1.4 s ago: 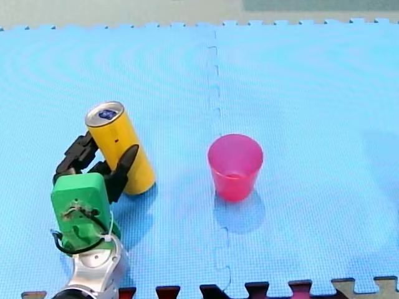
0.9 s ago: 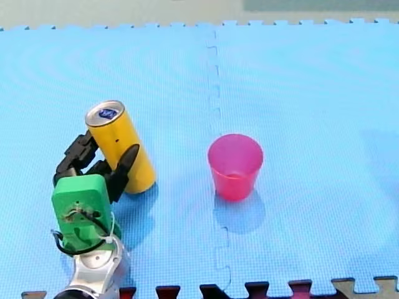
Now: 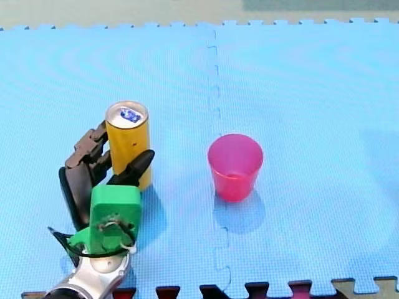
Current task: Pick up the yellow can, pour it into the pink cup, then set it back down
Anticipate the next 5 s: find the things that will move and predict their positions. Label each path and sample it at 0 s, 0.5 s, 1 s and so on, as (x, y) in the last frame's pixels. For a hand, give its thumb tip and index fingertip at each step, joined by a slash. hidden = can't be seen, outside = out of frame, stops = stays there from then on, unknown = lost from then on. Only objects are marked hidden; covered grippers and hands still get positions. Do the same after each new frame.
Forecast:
yellow can: (129, 146) (117, 132) (119, 132) (123, 136) (129, 144) (131, 148) (133, 148) (131, 147) (130, 147) (132, 148) (138, 152)
left robot hand: (152, 151)/(122, 120) (136, 133)/(103, 110) (134, 132)/(101, 112) (140, 137)/(108, 115) (149, 145)/(117, 119) (152, 149)/(121, 122) (155, 151)/(123, 122) (152, 149)/(120, 122) (151, 148)/(118, 122) (152, 149)/(120, 123) (159, 155)/(129, 125)

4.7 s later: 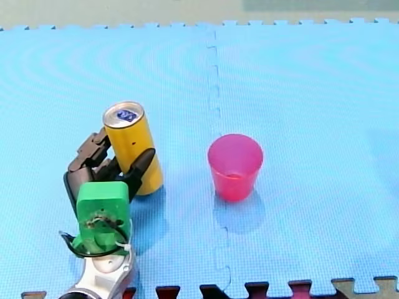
yellow can: (133, 148) (140, 153) (133, 158) stops
left robot hand: (153, 149)/(121, 124) (161, 158)/(133, 125) (165, 159)/(99, 111) (165, 159)/(92, 110) (166, 156)/(99, 103) (164, 162)/(103, 109) (162, 167)/(104, 112) (150, 169)/(88, 114) (133, 168)/(69, 111) (133, 184)/(75, 123) (137, 202)/(87, 136)

